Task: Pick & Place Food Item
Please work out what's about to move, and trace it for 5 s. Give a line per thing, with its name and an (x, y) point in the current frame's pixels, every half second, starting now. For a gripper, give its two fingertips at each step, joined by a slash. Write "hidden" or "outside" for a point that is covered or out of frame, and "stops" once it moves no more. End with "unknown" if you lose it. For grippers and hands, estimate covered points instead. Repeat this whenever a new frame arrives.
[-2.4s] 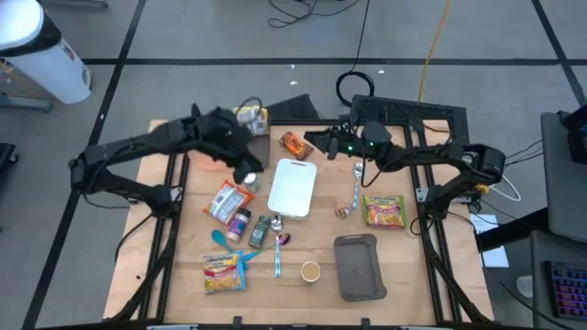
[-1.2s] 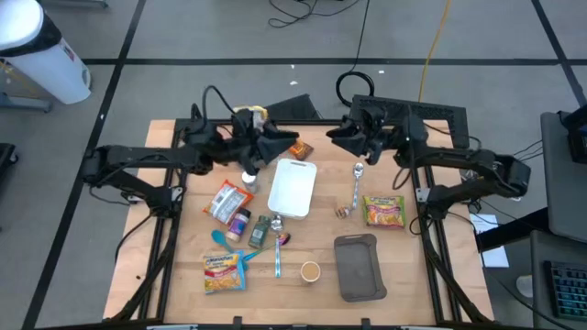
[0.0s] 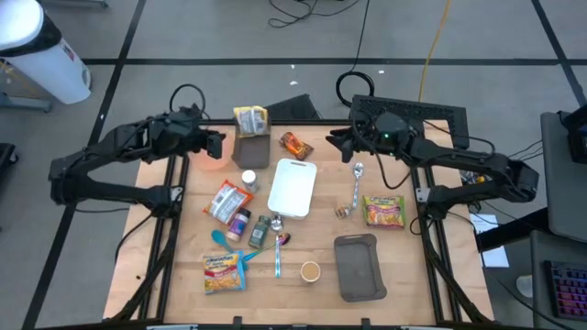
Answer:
metal spoon with blue handle: (357, 186) (357, 186) (357, 186) (357, 186) (356, 186) (355, 186) (349, 165) (338, 150) (317, 161) (301, 165) (299, 150)
robot's left gripper: (220, 132)/(226, 134) (219, 123)/(225, 125) (243, 138)/(249, 141) (277, 153)/(281, 156) (283, 155)/(287, 159) (283, 156)/(287, 159) (283, 153)/(287, 156) (291, 145)/(294, 148) stops
robot's right gripper: (326, 137)/(330, 133) (345, 145)/(350, 142) (357, 160)/(363, 159) (362, 167)/(368, 165) (360, 169)/(365, 168) (359, 170)/(361, 169) (353, 150)/(353, 150) (350, 115)/(350, 115) (316, 146)/(316, 146) (305, 143)/(305, 143) (310, 126)/(310, 126)

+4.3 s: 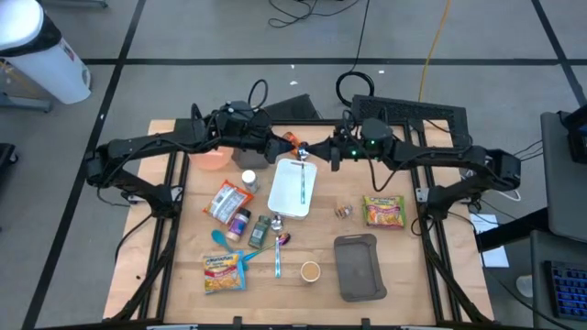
metal spoon with blue handle: (303, 172) (300, 155) (300, 147) (302, 138) (302, 138) (302, 137) (302, 137) (302, 137) (302, 136) (301, 135) (282, 129)
robot's left gripper: (292, 143)/(295, 147) (293, 145)/(296, 150) (293, 147)/(297, 153) (298, 144)/(303, 152) (294, 136)/(300, 143) (293, 134)/(299, 142) (294, 135)/(297, 138) (295, 135)/(297, 137) (297, 137)/(299, 138) (298, 139)/(300, 140) (282, 136)/(283, 137)
robot's right gripper: (305, 149)/(305, 149) (308, 130)/(308, 130) (311, 123)/(311, 123) (314, 114)/(314, 114) (314, 114)/(314, 114) (313, 114)/(313, 114) (313, 114)/(313, 114) (314, 114)/(314, 114) (313, 115)/(313, 114) (314, 111)/(316, 108) (331, 98)/(334, 93)

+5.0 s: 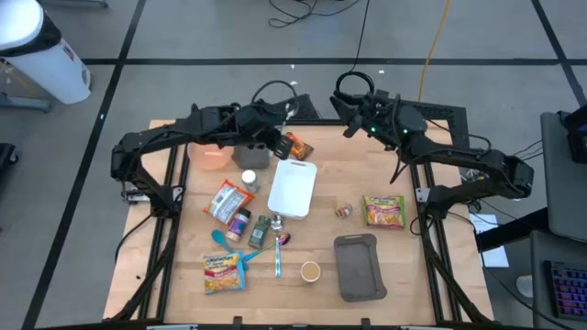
metal spoon with blue handle: (282, 129) (288, 153) (295, 176) (296, 183) (294, 186) stops
robot's left gripper: (282, 136)/(283, 137) (291, 158)/(292, 159) (292, 182)/(293, 183) (292, 192)/(294, 192) (287, 193)/(288, 194) (288, 197)/(289, 198) (288, 196)/(289, 197) (288, 195)/(289, 196) (290, 196)/(291, 197) (289, 195)/(292, 197) (292, 194)/(296, 197)
robot's right gripper: (331, 98)/(334, 93) (334, 105)/(338, 100) (345, 105)/(348, 99) (346, 110)/(349, 104) (345, 111)/(349, 105) (345, 111)/(349, 105) (346, 110)/(350, 104) (344, 115)/(348, 110) stops

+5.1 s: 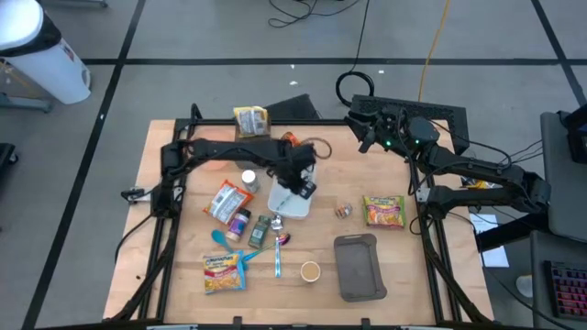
robot's left gripper: (296, 189)/(301, 192) (286, 157)/(290, 161) (254, 172)/(258, 176) (253, 202)/(257, 205) (254, 196)/(258, 199) (260, 180)/(264, 182) (276, 152)/(280, 154) (276, 149)/(279, 151) (274, 145)/(277, 147) stops
robot's right gripper: (345, 117)/(348, 113) (343, 121)/(347, 117) (341, 130)/(344, 126) (338, 131)/(342, 127) (335, 133)/(339, 129) (333, 134)/(337, 131) (324, 148)/(328, 148) (310, 150)/(314, 151) stops

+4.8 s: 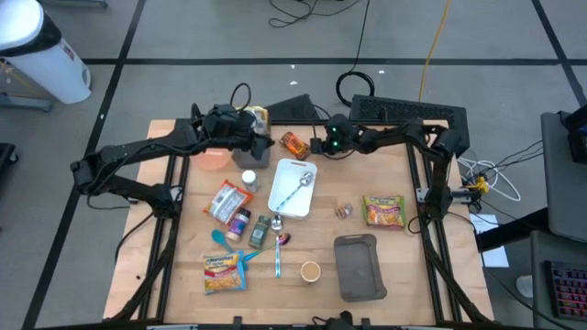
orange and brown snack packet: (296, 146) (296, 146) (295, 146) (295, 146) (294, 145) (292, 144) (298, 142) (306, 138) (302, 125) (297, 118) (294, 116)
robot's left gripper: (272, 140)/(275, 143) (273, 142)/(276, 145) (273, 142)/(276, 145) (273, 143)/(276, 145) (273, 143)/(276, 145) (274, 146)/(277, 148) (274, 146)/(277, 149) (275, 144)/(277, 147) (281, 133)/(284, 137) (280, 128)/(284, 135) (285, 127)/(289, 134)
robot's right gripper: (310, 149)/(316, 150) (310, 149)/(316, 149) (309, 148)/(315, 148) (308, 150)/(313, 151) (311, 152)/(311, 152) (309, 146)/(309, 146) (308, 137)/(308, 137) (309, 130)/(309, 130) (306, 115)/(306, 115) (304, 104)/(304, 104) (301, 106)/(301, 106)

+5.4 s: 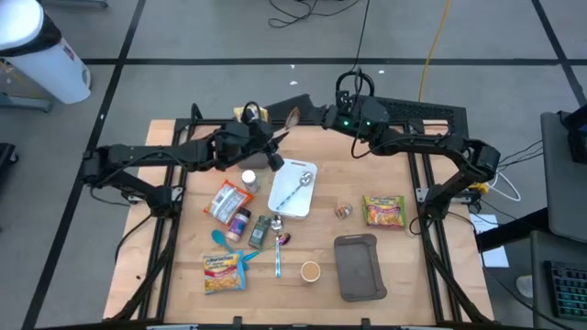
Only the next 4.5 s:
orange and brown snack packet: (293, 118) (293, 120) (293, 122) (295, 124) (298, 129) (301, 139) (305, 153) (310, 165) stops
robot's left gripper: (286, 126)/(290, 132) (285, 123)/(289, 129) (282, 120)/(287, 125) (285, 121)/(285, 122) (289, 127)/(290, 127) (290, 140)/(290, 140) (299, 147)/(299, 147) (306, 157)/(306, 157) stops
robot's right gripper: (300, 107)/(300, 107) (299, 108)/(299, 108) (298, 110)/(298, 110) (298, 111)/(298, 111) (298, 110)/(298, 110) (308, 113)/(305, 108) (305, 137)/(302, 126) (309, 154)/(308, 145) (309, 156)/(308, 147) (309, 152)/(309, 152)

